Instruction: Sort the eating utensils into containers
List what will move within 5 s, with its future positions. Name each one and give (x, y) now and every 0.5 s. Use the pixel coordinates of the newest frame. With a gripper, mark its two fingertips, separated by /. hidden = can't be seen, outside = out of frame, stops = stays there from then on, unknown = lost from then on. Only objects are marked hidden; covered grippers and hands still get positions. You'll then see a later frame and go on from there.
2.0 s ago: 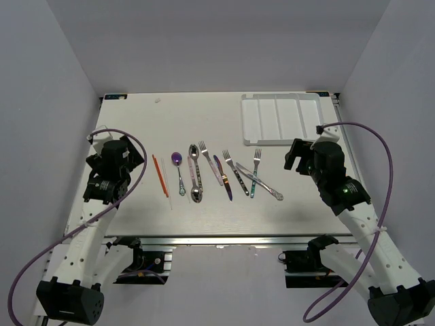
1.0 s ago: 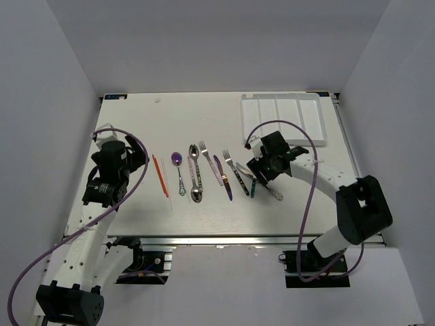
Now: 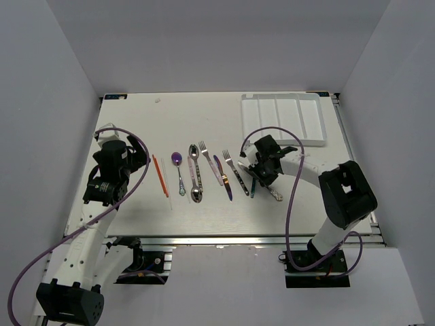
ornate silver knife: (260, 181) (263, 128) (251, 108) (248, 111) (249, 121) hidden (249, 123) stops
robot's right gripper: (263, 183)/(263, 183) (263, 134)/(264, 133) (250, 108)/(251, 108) (251, 110)/(252, 110) (244, 116)/(262, 115) (218, 125)/(236, 121) (215, 156)/(224, 153) (218, 167)/(225, 165) (218, 166)/(220, 165) (220, 166)/(223, 166) (221, 157)/(224, 157)

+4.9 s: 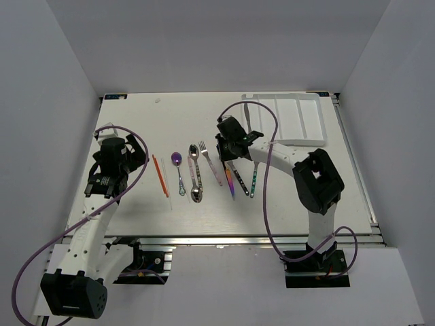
iridescent purple knife: (227, 175) (238, 147) (231, 144) (226, 146) (227, 146) (227, 146) (231, 145) (241, 151) (243, 152) (242, 152) (239, 154)
robot's right gripper: (221, 157)/(224, 157) (235, 134)/(237, 134) (247, 104)/(247, 104) (229, 126)/(240, 122) (216, 135)/(227, 131) (221, 139)/(227, 136) (226, 140)/(228, 139) (238, 147)/(240, 146) (236, 147)/(243, 144) (236, 147)/(239, 145) (232, 148)/(234, 147)

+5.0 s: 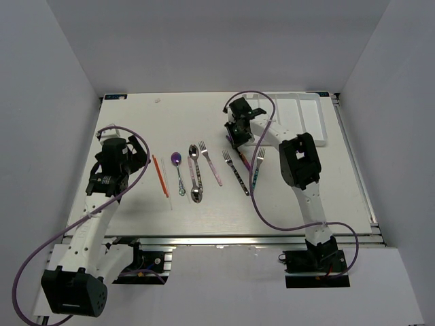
iridescent purple knife: (239, 153) (238, 156) (237, 158) (237, 157) (239, 152) (249, 126) (258, 109) (253, 115) (254, 119) stops
robot's right gripper: (233, 148)/(235, 147) (228, 150)/(230, 149) (232, 149)/(234, 148) (233, 148)/(235, 148) (233, 146)/(236, 146) (243, 125)/(245, 124) (258, 97)/(260, 97) (251, 103)/(253, 104) (247, 104)/(264, 105) (243, 147)/(264, 148) (252, 170)/(264, 172)

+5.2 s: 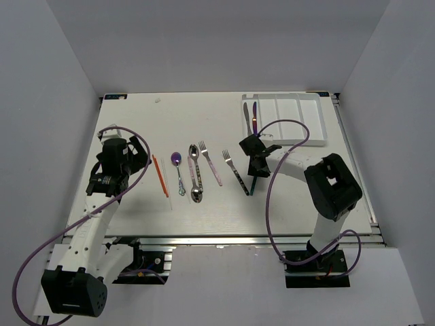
green-handled fork: (257, 170) (258, 163) (265, 125) (269, 112) (267, 120) stops
black-handled fork: (236, 173) (236, 173) (236, 173) (236, 173) (236, 173) (236, 173) (235, 173) (246, 145) (262, 118) (271, 113) (273, 117)
robot's left gripper: (124, 165)/(145, 155) (125, 165)/(147, 156) (126, 166)/(147, 156) (127, 167)/(148, 157) (127, 167)/(148, 157) (127, 167)/(148, 157) (127, 166)/(148, 157) (127, 166)/(148, 157) (127, 166)/(149, 157) (137, 162)/(158, 153) (187, 155)/(207, 149)
robot's right gripper: (255, 173)/(261, 174) (261, 173)/(262, 173) (267, 115)/(268, 115) (271, 113)/(272, 112) (260, 118)/(276, 116) (226, 171)/(238, 165) (233, 175)/(239, 173) (241, 163)/(242, 163) (269, 99)/(271, 99) (265, 111)/(280, 110) (264, 113)/(284, 113)

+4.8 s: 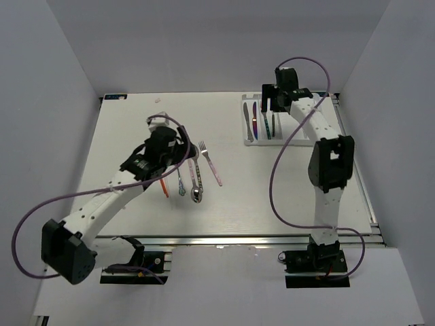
pink-handled fork: (211, 163) (211, 163) (211, 163) (211, 164) (236, 160) (242, 160) (249, 149) (269, 117) (273, 112) (268, 120) (268, 120)
robot's left gripper: (172, 154)/(193, 146) (200, 162)/(212, 157) (204, 161)/(212, 158) (209, 160)/(211, 159) (235, 155)/(236, 154) (242, 155)/(243, 154) (231, 157)/(249, 150) (184, 135)/(208, 128) (147, 158)/(173, 155) (142, 164)/(167, 160) (120, 164)/(143, 154)
robot's right gripper: (265, 109)/(284, 109) (260, 143)/(280, 144) (257, 159)/(276, 160) (250, 158)/(266, 159) (239, 166)/(250, 166) (239, 163)/(243, 164) (241, 163)/(241, 163) (267, 120)/(268, 120) (272, 114)/(273, 114) (265, 116)/(281, 116) (224, 124)/(244, 121)

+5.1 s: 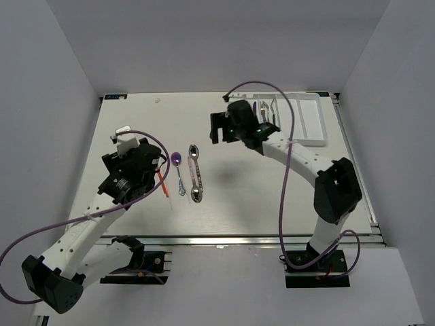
black-handled spoon: (196, 166) (198, 167) (200, 166) (218, 160) (273, 110) (288, 113) (288, 118) stops
pink-handled spoon: (194, 181) (194, 181) (194, 181) (194, 181) (194, 181) (194, 181) (194, 181) (194, 181) (195, 179) (216, 169) (277, 111)
robot's left gripper: (118, 166)/(141, 156) (128, 169)/(152, 163) (130, 169)/(154, 163) (131, 168)/(155, 162) (131, 168)/(155, 162) (136, 169)/(160, 164) (135, 169)/(159, 164) (125, 168)/(149, 160) stops
robot's right gripper: (211, 136)/(230, 132) (196, 169)/(208, 165) (196, 170)/(203, 168) (213, 169)/(215, 168) (272, 113)/(274, 113) (290, 117)/(292, 117) (274, 114)/(292, 113) (189, 163)/(207, 157) (192, 174)/(199, 172) (210, 167)/(212, 166) (287, 98)/(288, 98)

